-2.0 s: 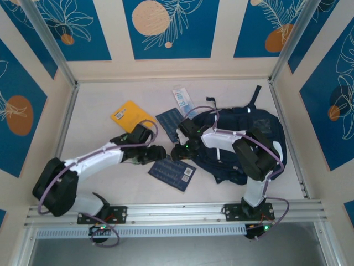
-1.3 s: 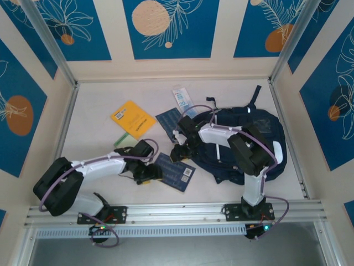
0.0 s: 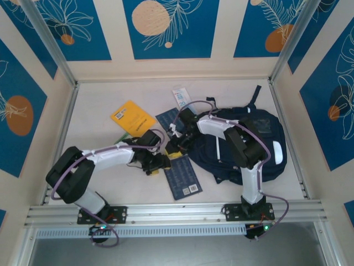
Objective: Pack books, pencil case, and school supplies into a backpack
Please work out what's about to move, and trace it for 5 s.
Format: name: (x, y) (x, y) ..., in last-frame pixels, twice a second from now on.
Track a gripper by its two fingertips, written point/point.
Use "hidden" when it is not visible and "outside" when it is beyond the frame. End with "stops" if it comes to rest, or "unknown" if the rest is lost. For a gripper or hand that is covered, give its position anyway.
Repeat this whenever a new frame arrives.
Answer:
navy blue notebook: (182, 177) (182, 177) (182, 177) (182, 178) (181, 178) (180, 173) (182, 155) (184, 132) (182, 122) (182, 119) (177, 124)
robot's left gripper: (160, 171)/(170, 167) (162, 160)/(171, 156) (166, 172)/(176, 169) (168, 172)/(177, 170) (168, 172)/(178, 169) (166, 170)/(176, 167) (152, 155)/(167, 149) (156, 148)/(165, 136) (162, 140)/(167, 127) (166, 129)/(167, 123) (164, 127)/(165, 124)
robot's right gripper: (168, 156)/(173, 157) (183, 153)/(187, 153) (193, 169)/(200, 168) (191, 168)/(198, 167) (189, 165)/(195, 166) (186, 168)/(187, 169) (189, 143)/(190, 143) (197, 125)/(198, 126) (194, 115)/(194, 116) (193, 114)/(193, 115) (194, 120)/(194, 121)

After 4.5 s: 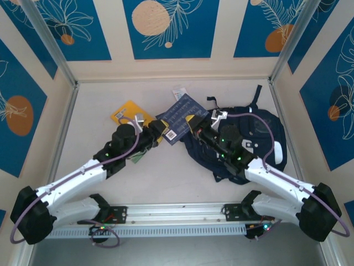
navy blue notebook: (182, 119) (177, 124) (172, 129) (165, 134) (153, 138) (153, 140) (155, 141) (175, 138) (188, 131) hidden hidden
navy backpack: (237, 144) (237, 144) (237, 144) (237, 144) (237, 144) (237, 144) (234, 143) (228, 142) (220, 142) stops
robot's left gripper: (166, 130)/(168, 123) (164, 127)/(165, 124) (166, 128)/(166, 127) (147, 131)/(148, 131) (145, 132)/(146, 132) (145, 134)/(146, 134) (147, 134)/(149, 134) (161, 131)/(162, 131) (183, 126)/(184, 126) (206, 136)/(206, 136) (226, 136)/(231, 133)
robot's right gripper: (193, 114)/(193, 115) (194, 120)/(194, 121) (192, 122)/(192, 124) (212, 129)/(217, 135) (220, 127)/(226, 130) (218, 135)/(219, 136) (225, 126)/(225, 127) (225, 125)/(225, 125) (221, 120)/(221, 120) (220, 117)/(221, 117) (222, 115)/(222, 115)

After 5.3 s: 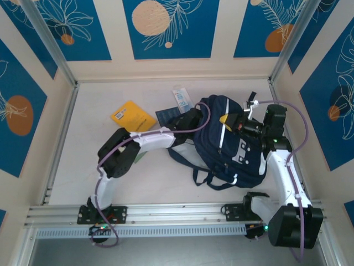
navy backpack: (220, 142) (219, 142) (216, 143) (212, 145) (216, 146) (220, 146) (219, 145) (228, 147) (241, 149) stops
robot's left gripper: (220, 141)/(229, 137) (204, 144)/(215, 141) (186, 138)/(198, 135) (178, 142)/(189, 139) (198, 151)/(210, 151) (196, 155)/(209, 156) (181, 149)/(194, 146) (144, 135)/(159, 130) (123, 139)/(140, 131) (115, 132)/(130, 122) (123, 134)/(136, 125)
robot's right gripper: (224, 116)/(224, 116) (227, 122)/(227, 122) (224, 123)/(224, 123) (220, 124)/(220, 124) (222, 120)/(222, 120) (230, 122)/(230, 122) (231, 124)/(231, 124) (228, 128)/(228, 128) (231, 127)/(240, 128) (189, 137)/(197, 136) (182, 150)/(190, 148)

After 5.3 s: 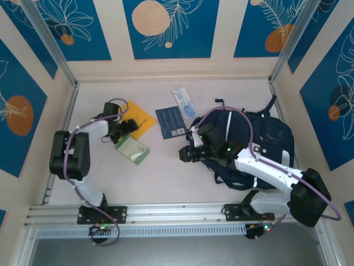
small green notebook: (132, 150) (142, 160) (150, 165) (153, 166) (154, 165) (154, 162) (152, 154) (147, 141) (147, 141) (148, 141) (156, 137)
navy backpack: (241, 149) (241, 149) (241, 149) (241, 149) (241, 149) (241, 149) (241, 149) (241, 149) (241, 149) (239, 149) (232, 147)
robot's left gripper: (124, 137)/(136, 128) (129, 154)/(142, 144) (137, 163)/(150, 154) (139, 168)/(152, 161) (142, 166)/(154, 159) (149, 163)/(156, 158) (152, 161)/(154, 159) (144, 142)/(146, 142) (144, 142)/(147, 142) (145, 143)/(147, 142) (152, 137)/(155, 136)
robot's right gripper: (183, 150)/(191, 149) (178, 152)/(184, 153) (167, 153)/(175, 155) (170, 159)/(172, 160) (171, 160)/(172, 160) (172, 159)/(173, 159) (177, 158)/(179, 159) (209, 125)/(217, 129) (231, 127)/(238, 132) (227, 130)/(228, 130) (230, 124)/(230, 124)

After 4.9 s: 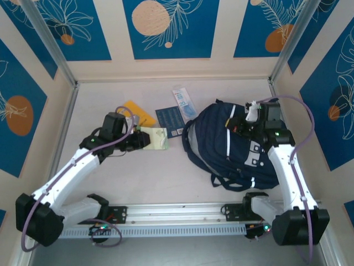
small green notebook: (151, 138) (176, 132) hidden hidden hidden hidden hidden hidden hidden hidden hidden
navy backpack: (234, 146) (223, 149) (222, 147) (221, 146) (220, 146) (219, 146) (218, 146) (217, 146) (226, 148) (234, 151) (237, 153)
robot's left gripper: (149, 139)/(151, 138) (174, 134)/(176, 133) (199, 140)/(201, 139) (223, 140)/(224, 138) (225, 148)/(237, 142) (215, 148)/(227, 142) (200, 143)/(212, 137) (168, 137)/(182, 132) (170, 148)/(181, 146) (188, 154)/(201, 153) (146, 138)/(165, 135)
robot's right gripper: (231, 123)/(231, 123) (223, 125)/(223, 125) (222, 121)/(222, 121) (222, 116)/(222, 116) (223, 117)/(223, 117) (224, 118)/(224, 118) (225, 118)/(225, 119) (233, 122)/(233, 122) (235, 121)/(235, 121) (240, 129)/(240, 129) (229, 130)/(239, 132)

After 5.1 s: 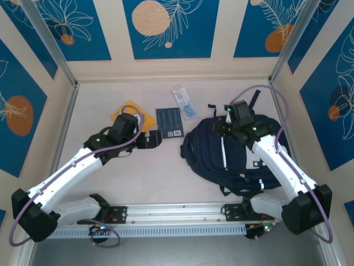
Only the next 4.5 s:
dark blue notebook: (170, 123) (170, 123) (170, 123) (161, 131) (149, 140) (139, 146) stops
yellow notebook: (133, 119) (133, 119) (133, 119) (127, 121) (120, 123) (116, 124) stops
ruler set in clear pouch: (185, 103) (185, 103) (185, 103) (177, 112) (167, 122) (163, 138) (166, 161) (168, 171) stops
robot's left gripper: (140, 137)/(159, 135) (129, 135)/(149, 138) (127, 138)/(148, 141) (127, 136)/(147, 140) (125, 136)/(146, 139) (119, 135)/(140, 135) (119, 135)/(140, 135) (142, 164)/(158, 161) (152, 170)/(165, 168) (158, 169)/(168, 167)
robot's right gripper: (224, 124)/(232, 125) (196, 110)/(196, 110) (195, 101)/(195, 101) (192, 108)/(192, 108) (176, 123)/(176, 123) (168, 139)/(168, 139) (179, 168)/(179, 168) (178, 162)/(178, 162) (180, 167)/(180, 167) (179, 167)/(179, 167)

